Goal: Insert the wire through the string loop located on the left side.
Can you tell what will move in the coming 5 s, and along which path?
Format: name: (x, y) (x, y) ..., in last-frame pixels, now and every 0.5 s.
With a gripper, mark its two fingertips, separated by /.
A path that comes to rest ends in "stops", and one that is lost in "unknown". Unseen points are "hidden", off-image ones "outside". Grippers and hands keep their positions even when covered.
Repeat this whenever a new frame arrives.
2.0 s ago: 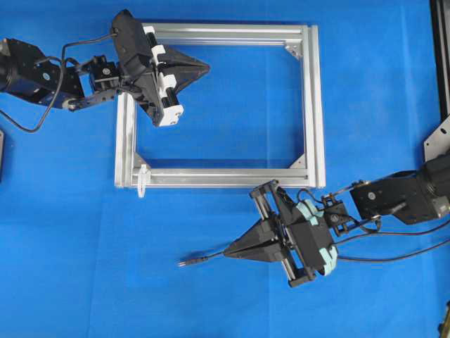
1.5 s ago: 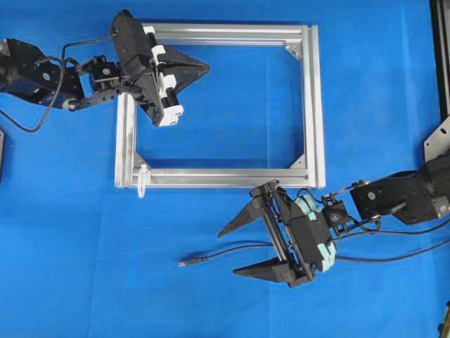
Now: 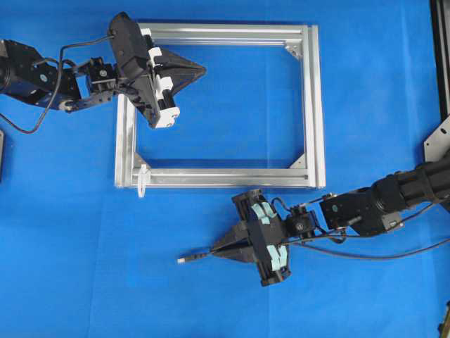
black wire with plug: (314, 249) (313, 247) (312, 244) (311, 243) (311, 243) (311, 243) (311, 236) (310, 217) (310, 203) (308, 201) (302, 202)
robot's right gripper: (216, 255)/(215, 252) (214, 252)/(213, 251) (215, 249)/(215, 249) (216, 249)/(216, 248) (216, 249)/(216, 248) (216, 249)/(216, 248) (216, 248)/(216, 247) (211, 204)/(211, 203) (212, 181)/(212, 180) (212, 180)/(212, 179) (192, 181)/(192, 181)

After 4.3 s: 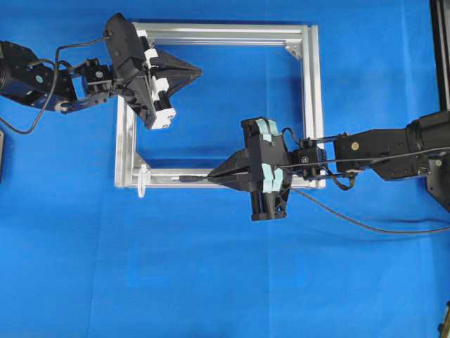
black wire with plug: (310, 201) (304, 202) (300, 202) (300, 202) (300, 202) (300, 202) (299, 202) (295, 202) (285, 202) (280, 202) (280, 202)
robot's left gripper: (200, 71)/(201, 74) (199, 71)/(200, 74) (199, 71)/(200, 74) (199, 71)/(200, 74) (199, 71)/(200, 74) (199, 71)/(200, 74) (199, 71)/(200, 74) (199, 71)/(200, 74) (199, 71)/(200, 74) (199, 71)/(200, 74) (174, 73)/(175, 76)
robot's right gripper: (212, 180)/(212, 179) (203, 180)/(203, 180) (189, 182)/(189, 181) (189, 182)/(189, 181) (189, 182)/(189, 181) (189, 182)/(189, 181) (189, 181)/(189, 181) (181, 182)/(181, 182) (157, 179)/(157, 179) (149, 177)/(149, 176) (149, 177)/(149, 177)

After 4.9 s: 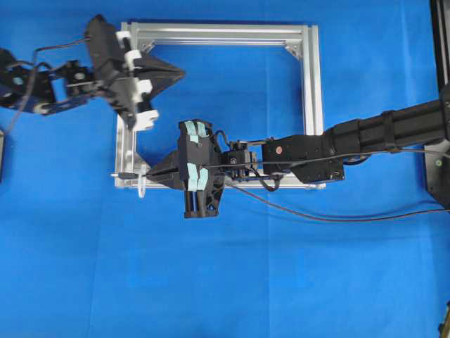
robot's left gripper: (181, 72)/(182, 75) (116, 77)/(117, 80) (106, 82)/(108, 85) (110, 138)/(110, 141) (97, 166)/(97, 170) (109, 167)/(108, 171) (137, 164)/(137, 168) (138, 142)/(132, 193) (137, 149)/(132, 197) (138, 155)/(133, 201) (137, 155)/(133, 201)

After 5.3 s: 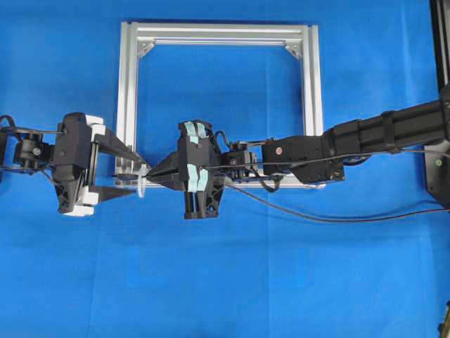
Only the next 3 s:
black wire with plug: (280, 203) (280, 203) (280, 203) (274, 206) (258, 209) (246, 213) (246, 213)
robot's left gripper: (137, 158)/(133, 196) (135, 174)/(135, 181) (135, 174)/(134, 181) (129, 174)/(128, 181) (86, 170)/(85, 177) (67, 165)/(65, 172) (68, 166)/(66, 173)
robot's right gripper: (149, 179)/(149, 178) (149, 179)/(149, 178) (152, 189)/(152, 173) (152, 209)/(153, 161) (152, 213)/(153, 165) stops

